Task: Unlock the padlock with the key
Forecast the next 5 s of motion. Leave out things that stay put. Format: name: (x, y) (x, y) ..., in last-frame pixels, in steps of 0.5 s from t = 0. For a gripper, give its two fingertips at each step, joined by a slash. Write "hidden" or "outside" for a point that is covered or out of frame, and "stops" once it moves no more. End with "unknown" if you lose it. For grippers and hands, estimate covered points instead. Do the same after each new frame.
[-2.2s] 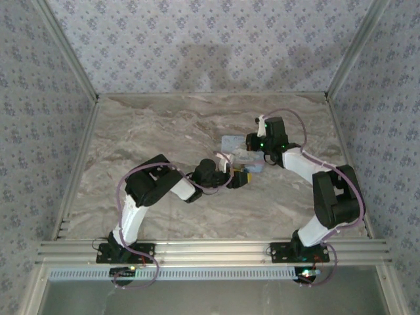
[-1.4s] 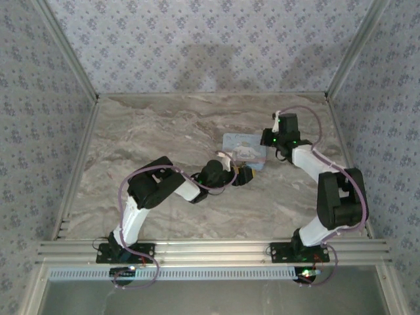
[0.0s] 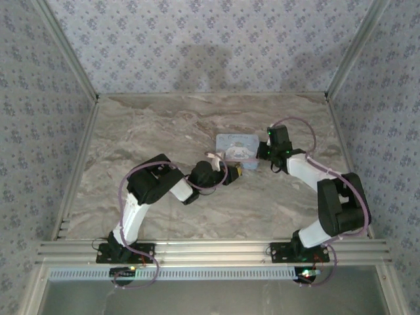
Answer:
light blue tin box: (238, 152) (239, 151) (238, 148) (237, 145) (237, 143) (239, 144) (239, 143) stops
small blue padlock: (239, 167) (240, 166) (239, 164) (238, 162) (238, 158) (239, 155) (239, 154) (239, 153) (239, 151) (238, 149) (238, 148)
small silver key: hidden (260, 158) (255, 166) (250, 171) (244, 168) (241, 164) (241, 161) (241, 159) (241, 156) (240, 154) (239, 152)
robot's left gripper: (238, 171)/(240, 171) (238, 170)/(239, 169) (237, 166)/(237, 166) (237, 161)/(237, 161) (238, 156)/(238, 156) (238, 155)/(238, 154) (238, 155)/(238, 154) (238, 153)/(239, 152) (238, 151)/(238, 150) (238, 149)/(238, 148) (237, 148)/(237, 147)
robot's right gripper: (263, 149)/(263, 149) (263, 153)/(263, 153) (260, 173)/(260, 173) (251, 176)/(252, 176) (245, 168)/(245, 168) (243, 166)/(243, 166) (243, 165)/(243, 165) (243, 162)/(243, 162) (242, 161)/(242, 161) (241, 158)/(241, 158) (240, 157)/(240, 157)

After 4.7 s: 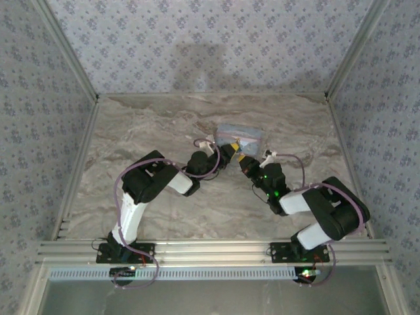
light blue tin box: (238, 140) (238, 140) (238, 139) (238, 139) (237, 138) (236, 137) (236, 136) (236, 136) (240, 142) (243, 149) (242, 152)
small blue padlock: (238, 148) (237, 147) (237, 146) (236, 145) (235, 144) (234, 143) (232, 142) (233, 142) (238, 148) (244, 159) (241, 166)
small silver key: (240, 153) (238, 152) (236, 151) (236, 150) (236, 148) (234, 147) (232, 147) (232, 146) (238, 152) (248, 146) (251, 153)
robot's left gripper: (237, 148)/(237, 147) (237, 147)/(237, 147) (235, 146)/(235, 145) (234, 145)/(234, 144) (233, 144)/(233, 143) (232, 143)/(232, 143) (231, 142)/(231, 142) (231, 143)/(232, 142) (237, 147)/(237, 146) (245, 162)/(246, 161) (240, 164)/(241, 163)
robot's right gripper: (241, 157)/(241, 157) (240, 156)/(240, 156) (239, 154)/(239, 154) (238, 152)/(238, 153) (238, 151)/(238, 151) (236, 151)/(236, 151) (234, 149)/(234, 150) (233, 149)/(233, 150) (239, 155)/(239, 155) (250, 148)/(250, 148) (254, 151)/(254, 152)

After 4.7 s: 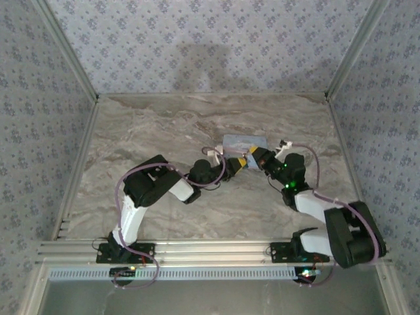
small blue padlock: (245, 163) (238, 167) (232, 169) (229, 169) (229, 169) (229, 169) (229, 169) (229, 169) hidden hidden hidden
small silver key: (250, 146) (251, 158) (249, 167) (243, 170) (236, 170) (226, 176) (220, 177) (219, 176) (222, 172) (221, 169) (219, 167)
robot's left gripper: (244, 163)/(244, 162) (238, 164)/(239, 163) (229, 173)/(231, 170) (215, 179)/(220, 174) (211, 160)/(218, 160) (212, 164)/(216, 166) (222, 170)/(224, 171) (222, 170)/(223, 171) (222, 168)/(222, 168) (221, 163)/(221, 163) (221, 162)/(221, 162)
robot's right gripper: (251, 149)/(251, 149) (255, 158)/(255, 158) (253, 172)/(253, 172) (245, 171)/(245, 171) (239, 170)/(239, 170) (228, 179)/(228, 179) (222, 180)/(222, 179) (221, 177)/(222, 177) (223, 173)/(225, 171) (223, 171)/(225, 168) (220, 169)/(222, 168)

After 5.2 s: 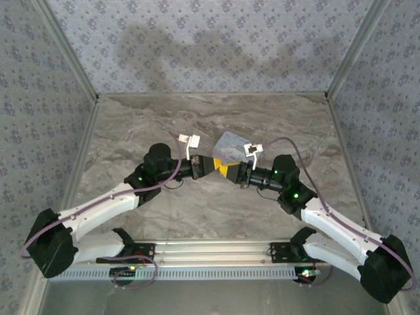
small blue padlock: hidden hidden (229, 169) (229, 169) (229, 169) (232, 167) (235, 167) (237, 167) (241, 168) (245, 169) (244, 164)
small silver key: (219, 167) (220, 166) (244, 147) (263, 152) (261, 156) hidden hidden hidden hidden hidden hidden
robot's left gripper: (221, 162)/(221, 162) (217, 162)/(220, 163) (205, 169)/(217, 169) (214, 182)/(230, 186) (225, 170)/(241, 176) (230, 167)/(244, 173) (237, 171)/(247, 176) (239, 170)/(247, 173) (242, 171)/(246, 172) (243, 171)/(244, 171) (241, 169)/(241, 169)
robot's right gripper: (221, 168)/(221, 168) (224, 168)/(224, 167) (247, 151)/(247, 151) (267, 153)/(267, 153) (267, 155)/(268, 155) (265, 148)/(265, 148) (264, 147)/(264, 147) (264, 147)/(264, 147) (263, 147)/(264, 147) (265, 148)/(266, 148) (255, 169)/(256, 169)

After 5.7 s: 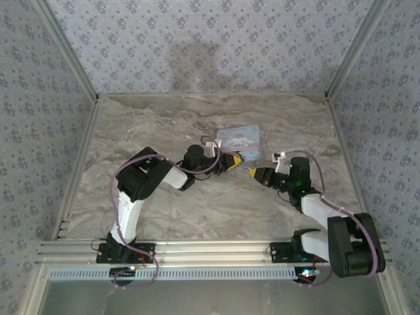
small silver key: (249, 169) (247, 165) (246, 160) (245, 159) (245, 159) (246, 159) (245, 159) (244, 157) stops
robot's right gripper: (251, 172)/(251, 172) (247, 168)/(248, 168) (247, 164)/(247, 164) (246, 163)/(246, 163) (247, 163)/(247, 164) (248, 164)/(248, 164) (247, 163)/(247, 163) (246, 160)/(246, 160) stops

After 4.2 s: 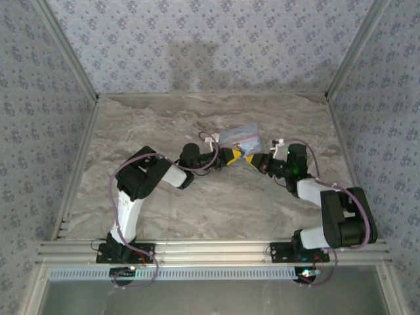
light blue tin box: (240, 141) (239, 140) (238, 139) (240, 142) (238, 139) (236, 142) (240, 148) stops
small blue padlock: (241, 152) (241, 151) (240, 150) (241, 152) (240, 150) (240, 156) (240, 165) (240, 165) hidden hidden hidden
small silver key: (245, 156) (244, 155) (244, 154) (243, 155) (242, 153) (241, 158) (243, 169) hidden hidden hidden hidden
robot's left gripper: (239, 155)/(240, 155) (239, 154)/(239, 154) (239, 154)/(239, 153) (240, 154)/(240, 154) (239, 152)/(239, 152) (237, 158)/(237, 158) (237, 167)/(237, 167) (237, 167)/(237, 167) (236, 166)/(236, 166) (235, 165)/(235, 165) (231, 169)/(233, 166)
robot's right gripper: (248, 159)/(248, 159) (247, 158)/(247, 158) (247, 157)/(247, 157) (245, 157)/(245, 158) (242, 154)/(243, 154) (241, 160)/(243, 162) (244, 180)/(251, 181) (240, 172)/(249, 169) (237, 172)/(246, 168) (239, 171)/(239, 170) (235, 176)/(236, 176)

